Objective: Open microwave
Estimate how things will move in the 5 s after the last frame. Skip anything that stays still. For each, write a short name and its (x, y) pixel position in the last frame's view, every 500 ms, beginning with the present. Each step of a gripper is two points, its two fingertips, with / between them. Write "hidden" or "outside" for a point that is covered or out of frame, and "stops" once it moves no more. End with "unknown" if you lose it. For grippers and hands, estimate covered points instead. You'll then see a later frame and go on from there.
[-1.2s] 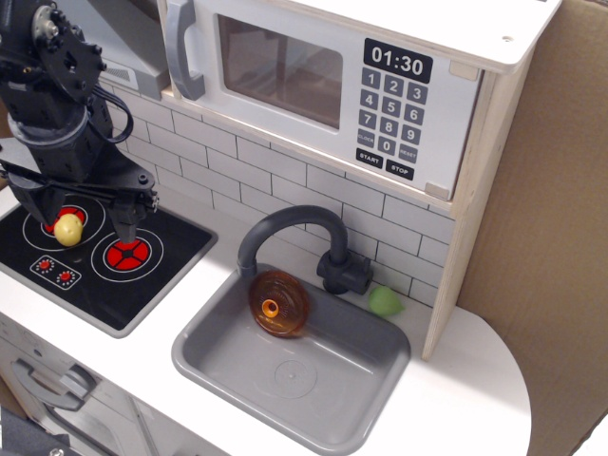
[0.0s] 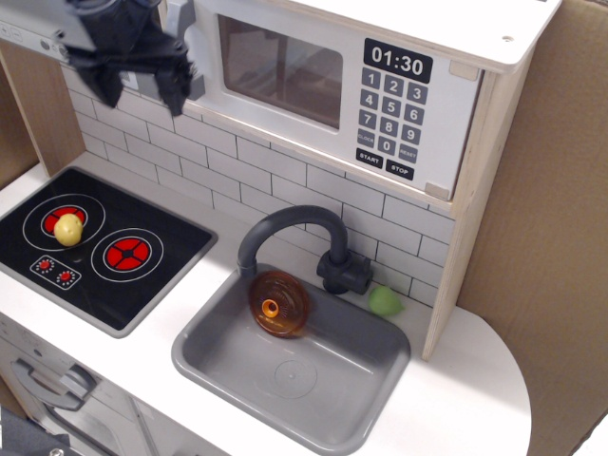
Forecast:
white microwave door with gray handle: (317, 86) (317, 86) (317, 86) (317, 86) (310, 93) (299, 103) (295, 106) (295, 106) (295, 106) (287, 147) (279, 187)
black robot gripper: (111, 105)/(177, 115) (129, 83)/(190, 93) (147, 61)/(204, 71) (160, 54)/(198, 61) (149, 72)/(171, 78) (96, 98)/(140, 107) (72, 66)/(144, 69) outside (107, 22)/(180, 19) (143, 86)/(218, 89) (179, 149)/(256, 158)

